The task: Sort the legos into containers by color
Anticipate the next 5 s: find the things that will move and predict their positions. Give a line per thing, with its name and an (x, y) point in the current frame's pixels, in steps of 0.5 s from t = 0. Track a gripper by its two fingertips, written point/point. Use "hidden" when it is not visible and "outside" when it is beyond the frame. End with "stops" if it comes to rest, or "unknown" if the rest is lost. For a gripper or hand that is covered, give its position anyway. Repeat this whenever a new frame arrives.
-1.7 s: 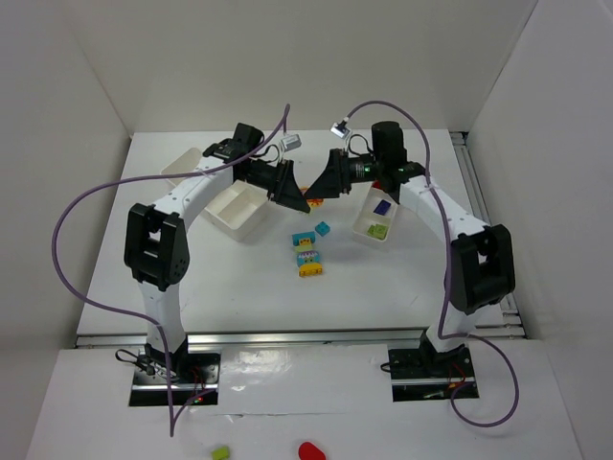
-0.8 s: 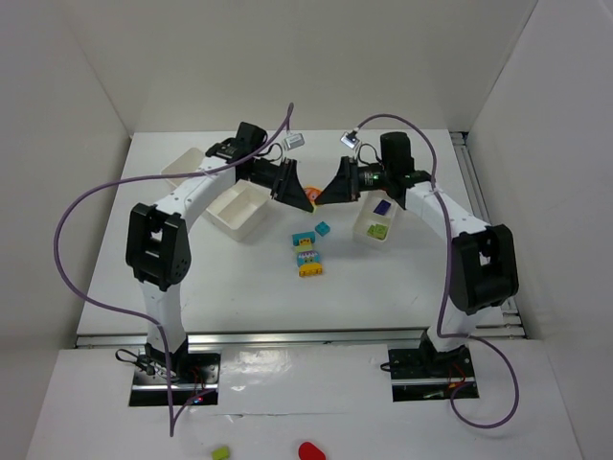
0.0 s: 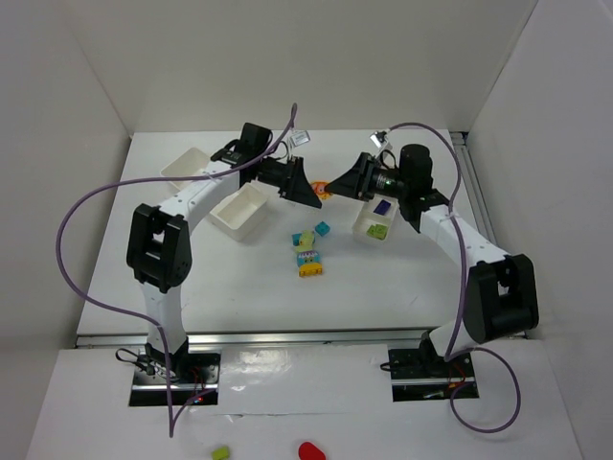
round orange-yellow lego: (321, 190) (302, 190) (265, 181) (235, 179) (244, 203) (247, 211) hidden hidden hidden (247, 211) (247, 211)
small lime green lego: (306, 238) (271, 246) (246, 251) (246, 251) (246, 251) hidden hidden hidden hidden hidden (362, 227)
robot's left gripper: (317, 206)/(319, 206) (296, 206)/(300, 205) (259, 197)/(267, 195) (227, 191)/(237, 189) (226, 201)/(248, 196) (228, 256)/(258, 257) (231, 253)/(256, 251) (241, 250)/(255, 249) (304, 221)/(317, 224) (354, 217)/(366, 221) (352, 217)/(376, 226)
robot's right gripper: (329, 185)/(334, 187) (354, 162)/(354, 162) (338, 169)/(350, 173) (335, 175)/(349, 179) (333, 178)/(348, 181) (331, 178)/(347, 181) (332, 181)/(348, 184) (334, 181)/(351, 184) (382, 172)/(400, 181) (447, 187)/(464, 204) (444, 188)/(462, 204)

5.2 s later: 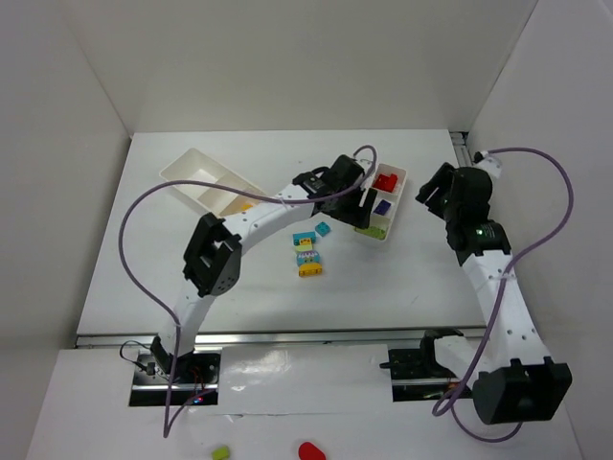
round orange-yellow lego: (247, 211) (247, 211) (247, 211) (247, 211) (247, 211) (249, 211) (262, 209) (279, 205) stops
large white divided tray: (215, 193) (215, 193) (215, 193) (215, 193) (215, 193) (216, 193) (227, 195) (238, 197) stops
robot's left gripper: (343, 215)/(366, 224) (232, 185)/(261, 182) (218, 201)/(245, 195) (208, 198)/(233, 189) (164, 174)/(186, 161) (155, 164)/(175, 150) (176, 193)/(193, 182) (176, 192)/(198, 179) (204, 170)/(229, 159) (208, 173)/(233, 164) (204, 168)/(230, 159)
robot's right gripper: (422, 188)/(442, 200) (320, 243)/(348, 241) (317, 222)/(332, 221) (323, 227)/(339, 225) (322, 226)/(336, 224) (324, 225)/(338, 223) (320, 225)/(341, 224) (329, 224)/(342, 223) (319, 221)/(344, 221) (316, 228)/(335, 227) (317, 212)/(328, 211)

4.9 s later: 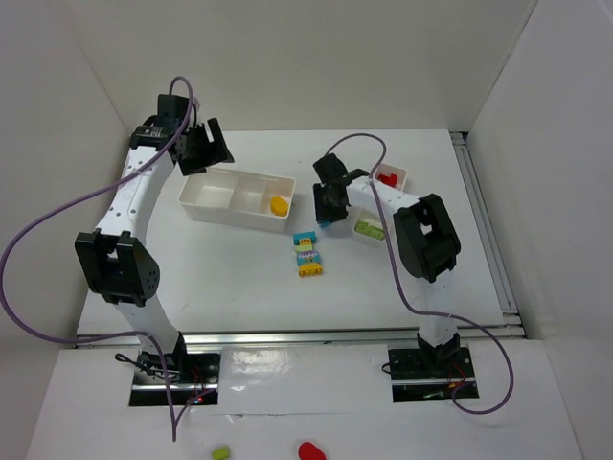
small square teal lego: (326, 221) hidden (252, 198) (249, 198) stops
long teal lego: (304, 237) (304, 237) (304, 237) (304, 237) (304, 237) hidden hidden (315, 221) (317, 221) (317, 218) (310, 190)
small yellow face lego: (305, 241) (305, 241) (305, 241) hidden hidden hidden hidden hidden hidden hidden (314, 197)
rounded teal printed lego: (308, 258) (308, 258) (308, 258) (308, 258) (308, 258) (313, 259) (319, 259) hidden hidden (328, 245) (328, 240)
curved yellow lego: (310, 269) (310, 269) (310, 269) (310, 269) (310, 269) (315, 270) (321, 271) (330, 261) (334, 260) (333, 256) (333, 250)
robot's left gripper: (206, 169)/(231, 160) (180, 178)/(205, 165) (171, 190)/(195, 175) (171, 189)/(195, 174) (179, 191)/(203, 176) (179, 191)/(204, 177) (195, 191)/(220, 180) (278, 200)/(295, 191) (306, 217)/(320, 209) (314, 221)/(317, 219) (303, 194)/(307, 191)
robot's right gripper: (319, 221)/(330, 221) (270, 164)/(280, 162) (238, 187)/(260, 179) (288, 197)/(317, 193) (288, 255)/(317, 250) (296, 260)/(322, 256) (301, 256)/(322, 252) (313, 244)/(334, 237) (315, 244)/(336, 238) (315, 239)/(335, 234) (316, 236)/(335, 232)

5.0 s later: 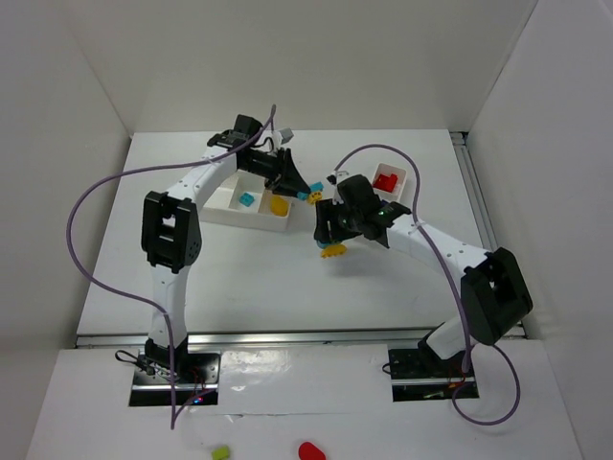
long teal lego: (310, 191) (277, 172) (273, 163) (278, 163) (278, 162) (277, 163) (271, 164) (250, 174) (249, 197) (251, 206) (251, 206)
small yellow face lego: (314, 197) (283, 178) (278, 169) (282, 169) (281, 169) (281, 170) (277, 174) (268, 179) (275, 193) (280, 198) (280, 197)
robot's left gripper: (304, 197)/(308, 193) (273, 178)/(278, 174) (268, 169)/(271, 164) (273, 173)/(274, 168) (273, 170)/(274, 166) (273, 171)/(273, 167) (265, 169)/(266, 165) (242, 174)/(246, 170) (230, 190)/(250, 181) (233, 185)/(255, 178) (253, 181)/(275, 176)
robot's right gripper: (316, 236)/(335, 232) (308, 227)/(327, 224) (301, 213)/(323, 211) (290, 164)/(302, 168) (283, 165)/(287, 170) (281, 169)/(283, 172) (282, 176)/(286, 178) (274, 174)/(281, 175) (263, 192)/(283, 190) (294, 200)/(319, 197) (307, 239)/(335, 235)

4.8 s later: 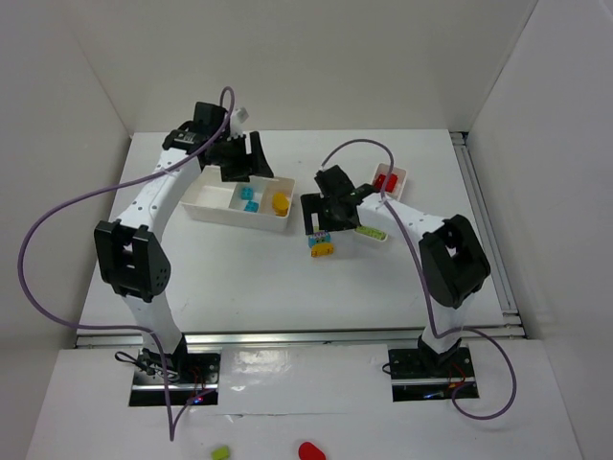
flat pale green lego: (314, 229) hidden hidden (314, 212) (316, 213) (325, 207) (345, 204) (366, 220) stops
rounded teal printed lego: (320, 238) hidden hidden (320, 221) (322, 223) (325, 224) hidden hidden hidden hidden hidden
curved yellow lego: (322, 249) (324, 250) (326, 247) (326, 232) (328, 234) (342, 235) (363, 236) hidden (370, 213) (345, 209) (319, 202)
robot's left gripper: (249, 179)/(271, 175) (254, 181)/(275, 177) (273, 196)/(290, 191) (306, 213)/(320, 208) (317, 214)/(320, 212) (318, 199)/(322, 196) (344, 210)/(348, 208) (359, 214)/(367, 213) (348, 217)/(363, 215) (292, 205)/(306, 199) (298, 220)/(314, 217)
robot's right gripper: (308, 232)/(336, 228) (309, 246)/(334, 243) (315, 243)/(336, 238) (314, 228)/(334, 223) (317, 229)/(338, 224) (323, 237)/(344, 232) (368, 212)/(393, 215) (392, 206)/(418, 213) (393, 203)/(418, 210) (324, 203)/(346, 206) (304, 190)/(323, 198)

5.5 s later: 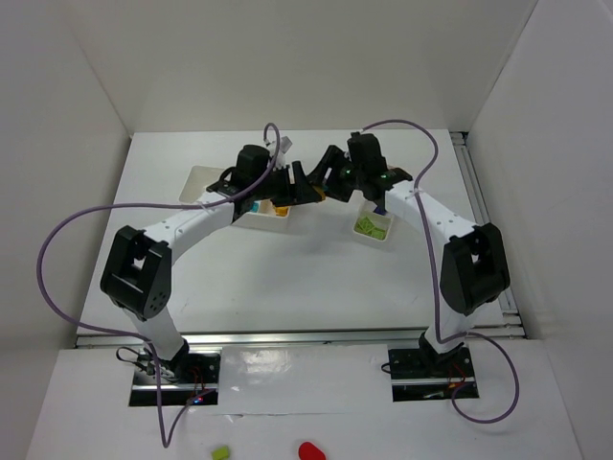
rounded teal printed lego: (324, 188) (323, 192) (319, 203) (314, 212) (313, 221) (313, 228) (319, 232) (308, 208) (305, 195) (272, 174) (258, 183)
curved yellow lego: (318, 194) (316, 196) (312, 208) (308, 216) (306, 225) (306, 234) (295, 234) (268, 198) (271, 202) (273, 208) (273, 209)
robot's left gripper: (304, 200)/(320, 198) (307, 201)/(315, 200) (305, 218)/(313, 217) (299, 224)/(306, 223) (298, 233)/(305, 232) (298, 241)/(305, 242) (288, 245)/(295, 246) (260, 198)/(267, 197) (266, 201)/(278, 198) (228, 173)/(252, 166) (165, 179)/(188, 163)
robot's right gripper: (305, 181)/(321, 192) (303, 184)/(319, 195) (304, 200)/(317, 213) (299, 205)/(311, 219) (299, 214)/(311, 229) (300, 223)/(313, 235) (311, 231)/(326, 241) (299, 210)/(317, 217) (295, 192)/(313, 198) (278, 180)/(297, 182) (236, 186)/(261, 185)

